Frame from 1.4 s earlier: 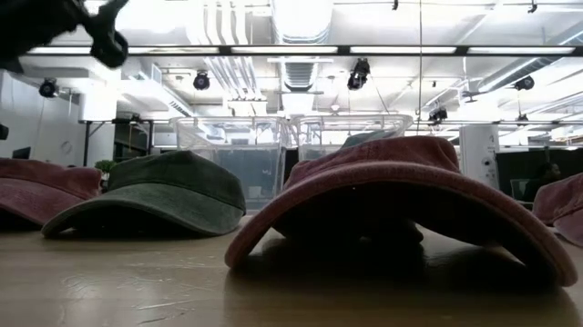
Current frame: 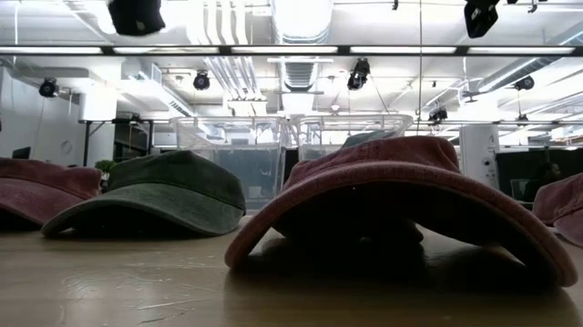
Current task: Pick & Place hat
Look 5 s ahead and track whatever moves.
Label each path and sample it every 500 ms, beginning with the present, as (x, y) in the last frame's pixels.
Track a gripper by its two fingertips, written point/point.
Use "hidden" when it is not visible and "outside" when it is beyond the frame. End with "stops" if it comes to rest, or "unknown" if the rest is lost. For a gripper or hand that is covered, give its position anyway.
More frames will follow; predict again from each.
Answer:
green cap: (148, 194) (148, 194) (148, 194) (148, 194) (148, 194) (148, 194) (147, 195) (145, 197) (144, 198) (152, 176) (192, 91)
robot's left gripper: (161, 16)/outside (147, 47)/(142, 17) (146, 106)/(142, 87) (161, 102)/(158, 79) (175, 102)/(175, 85) (156, 135)/(156, 124) (159, 148)/(158, 140) (150, 177)/(148, 172) (150, 181)/(149, 177) (155, 158)/(155, 158) (185, 24)/(185, 24)

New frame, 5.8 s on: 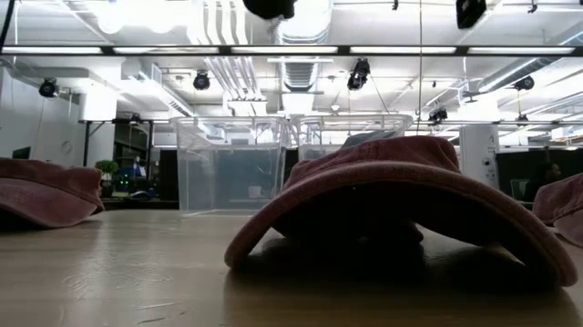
green cap: (270, 6) (308, 29) (308, 28) (301, 28) (295, 27) (288, 32) (291, 31) (292, 31) (296, 33) (309, 44) (327, 70)
robot's right gripper: outside outside outside outside (321, 6)/(307, 10) (315, 6)/(312, 7) (317, 5)/(317, 5) (317, 5)/(317, 5) (318, 6)/(318, 6) (322, 17)/(322, 17) (336, 37)/(336, 37)

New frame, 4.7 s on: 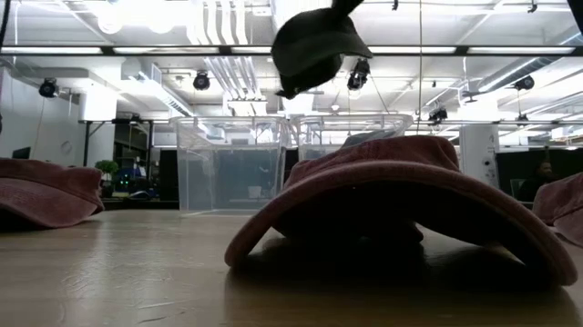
green cap: (316, 51) (334, 83) (346, 111) (349, 131) (350, 145) (352, 159) (352, 152) stops
robot's left gripper: outside outside outside outside outside outside outside outside outside (209, 6)/outside (209, 7)/outside
robot's right gripper: (330, 28)/(330, 28) (339, 50)/(339, 50) (356, 93)/(356, 93) (350, 109)/(350, 109) (349, 132)/(349, 132) (343, 149)/(343, 149) (340, 137)/(339, 138) (353, 120)/(350, 124) (363, 70)/(360, 76) outside outside

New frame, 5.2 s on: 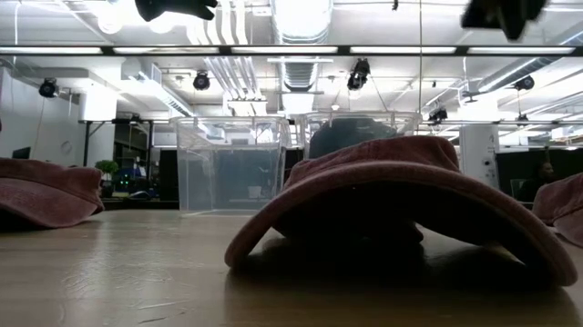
faded red cap: (563, 208) (563, 208) (563, 208) (563, 208) (562, 210) (562, 213) (542, 173) (507, 103) (472, 34) (397, 17) (334, 20)
robot's left gripper: (209, 7)/outside (209, 7)/outside (209, 7)/outside (209, 7)/outside (209, 7)/outside (209, 7)/outside (210, 7)/outside (210, 6)/outside (210, 6)/outside outside outside
robot's right gripper: (535, 19)/(519, 38) outside outside outside outside outside outside outside (474, 1)/(473, 2) outside outside

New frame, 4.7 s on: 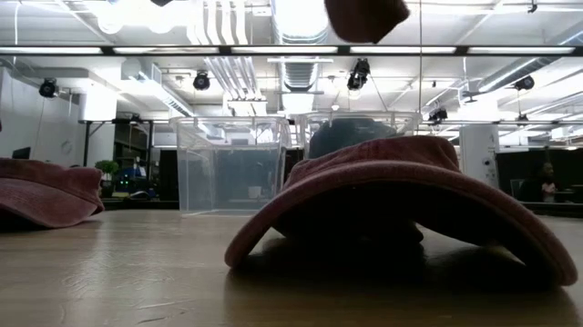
faded red cap: (365, 17) (313, 22) (301, 20) (289, 17) (288, 18) (288, 18) (287, 18) (288, 18) (282, 19) (267, 22) (255, 47)
robot's right gripper: outside (308, 3)/(308, 3) (285, 3)/(285, 3) outside outside outside outside outside outside outside outside

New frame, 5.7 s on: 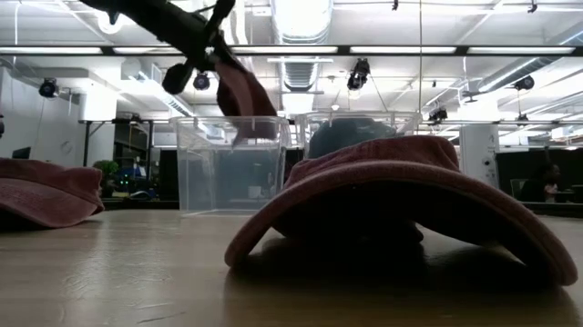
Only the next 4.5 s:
faded red cap: (245, 102) (251, 130) (252, 146) (254, 162) (254, 178) (248, 186) stops
robot's left gripper: (243, 62)/(243, 62) (252, 91)/(252, 90) (262, 112)/(263, 111) (254, 117)/(257, 114) (255, 115)/(258, 111) (247, 36)/(248, 32) outside (128, 30)/(129, 24) (81, 71)/(83, 66) (67, 84)/(70, 79)

